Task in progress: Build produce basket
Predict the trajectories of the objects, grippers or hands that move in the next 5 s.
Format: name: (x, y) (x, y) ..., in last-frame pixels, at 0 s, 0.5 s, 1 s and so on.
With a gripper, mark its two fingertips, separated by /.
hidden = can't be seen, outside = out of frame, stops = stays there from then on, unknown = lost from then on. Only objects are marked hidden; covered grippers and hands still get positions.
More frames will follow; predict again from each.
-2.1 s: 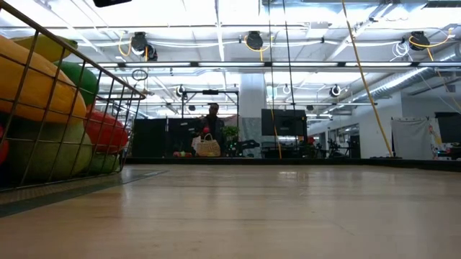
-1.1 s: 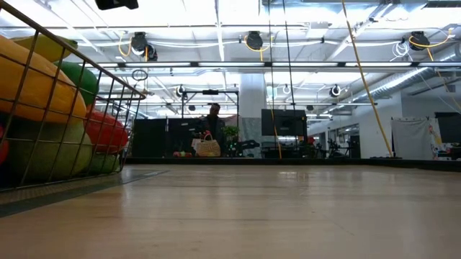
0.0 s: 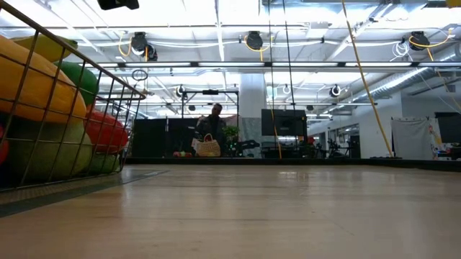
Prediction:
green grape bunch: hidden hidden hidden (385, 42) (281, 3) hidden hidden hidden hidden hidden (322, 1)
robot's left gripper: (136, 9)/outside (136, 9)/outside outside outside outside outside outside outside outside outside outside

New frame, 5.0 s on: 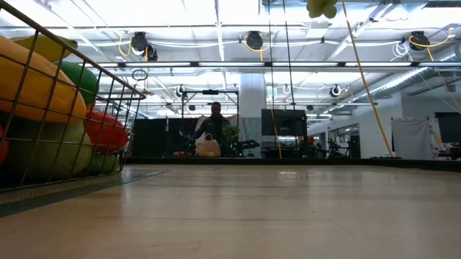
green grape bunch: (322, 1) (346, 6) (344, 6) (341, 6) (346, 5) (353, 4) (308, 0) (149, 9) (130, 60) (115, 72) (106, 78)
robot's left gripper: outside outside outside outside outside outside outside outside (147, 35)/(148, 34) (138, 51)/(138, 50) (76, 66)/(80, 63)

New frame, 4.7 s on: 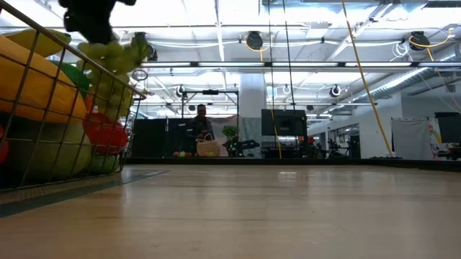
green grape bunch: (109, 76) (104, 80) (99, 83) stops
robot's left gripper: (113, 57)/(114, 56) (42, 65)/(49, 64) (71, 16)/outside outside outside (156, 12)/(156, 11) (145, 36)/(145, 35) (129, 35)/(129, 35) (124, 46)/(124, 46) (124, 47)/(124, 47) (126, 43)/(126, 43)
robot's right gripper: outside outside outside outside outside outside (338, 40)/(338, 40) (349, 57)/(349, 57) (352, 45)/(352, 45) (367, 30)/(367, 30) (362, 47)/(362, 47)

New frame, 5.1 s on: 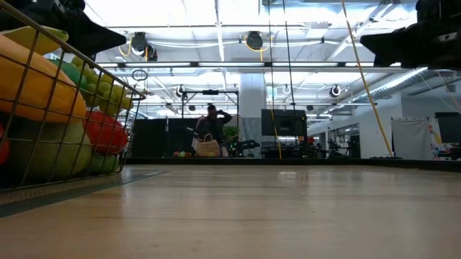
robot's left gripper: (127, 40)/(127, 40) (127, 36)/(126, 36) (110, 32)/(110, 32) (108, 13)/(108, 13) (111, 35)/(110, 35) (109, 53)/(109, 53) (110, 62)/(110, 62) stops
robot's right gripper: (361, 49)/(361, 49) (359, 71)/(359, 71) stops

